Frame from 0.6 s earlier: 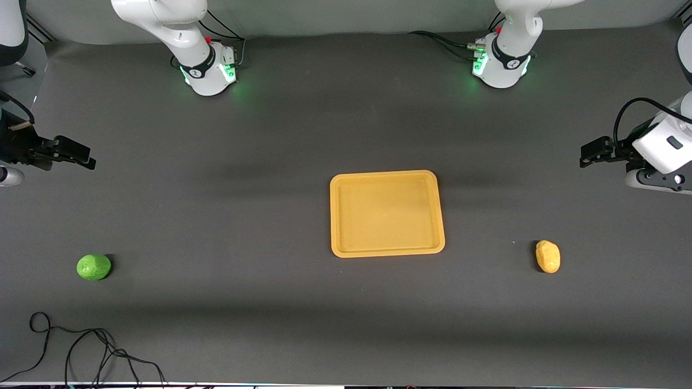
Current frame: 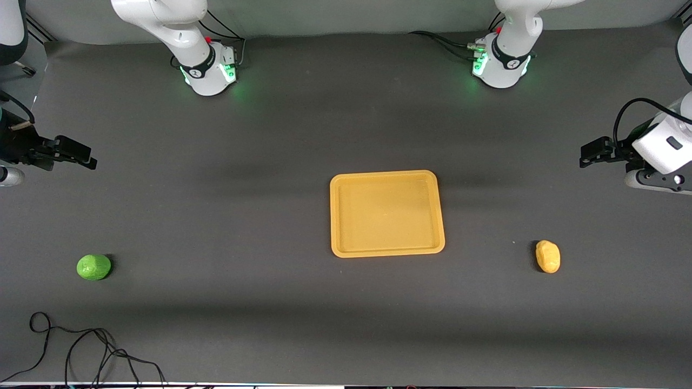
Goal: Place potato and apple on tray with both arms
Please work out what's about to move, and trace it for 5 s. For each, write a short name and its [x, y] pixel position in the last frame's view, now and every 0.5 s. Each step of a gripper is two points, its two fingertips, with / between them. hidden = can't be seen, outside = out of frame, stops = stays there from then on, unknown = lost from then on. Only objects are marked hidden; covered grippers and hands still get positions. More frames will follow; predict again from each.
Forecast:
robot's left gripper: [583, 164]/[626, 169] [582, 164]/[625, 169] [582, 164]/[625, 169] [580, 169]/[622, 174] [566, 188]/[604, 193] [539, 233]/[571, 239] [538, 255]/[568, 260] [534, 262]/[551, 264] [464, 242]/[482, 242] [414, 221]/[431, 221] [413, 216]/[439, 215]
robot's right gripper: [54, 166]/[93, 165] [53, 172]/[93, 171] [30, 200]/[68, 198] [13, 208]/[53, 205] outside/[17, 217] outside/[18, 231] [28, 260]/[61, 254] [64, 272]/[93, 268] [82, 273]/[108, 269] [84, 272]/[108, 268] [74, 273]/[93, 269]

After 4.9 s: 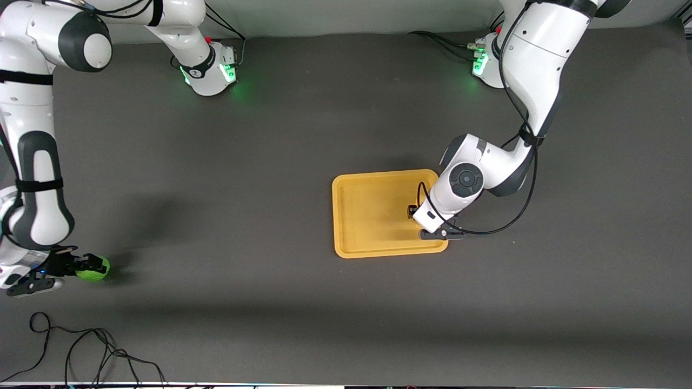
green apple: [92, 268] [88, 245] [84, 221] [80, 199] hidden hidden hidden hidden hidden [382, 211] [382, 211]
robot's left gripper: [414, 217]/[436, 216] [421, 215]/[451, 213] [493, 208]/[529, 208] [563, 173]/[604, 176] [575, 151]/[620, 154] [570, 155]/[614, 159] [569, 156]/[613, 159] [571, 157]/[615, 160] [580, 157]/[624, 160] [588, 159]/[634, 161] [594, 165]/[640, 167]
robot's right gripper: [85, 274]/[103, 270] [27, 245]/[50, 240] [5, 211]/[30, 205] [74, 206]/[99, 204] [233, 203]/[258, 206] [352, 190]/[376, 194] [374, 200]/[394, 204] [373, 213]/[392, 216] [368, 211]/[398, 216] [307, 183]/[344, 192] [180, 180]/[220, 186]

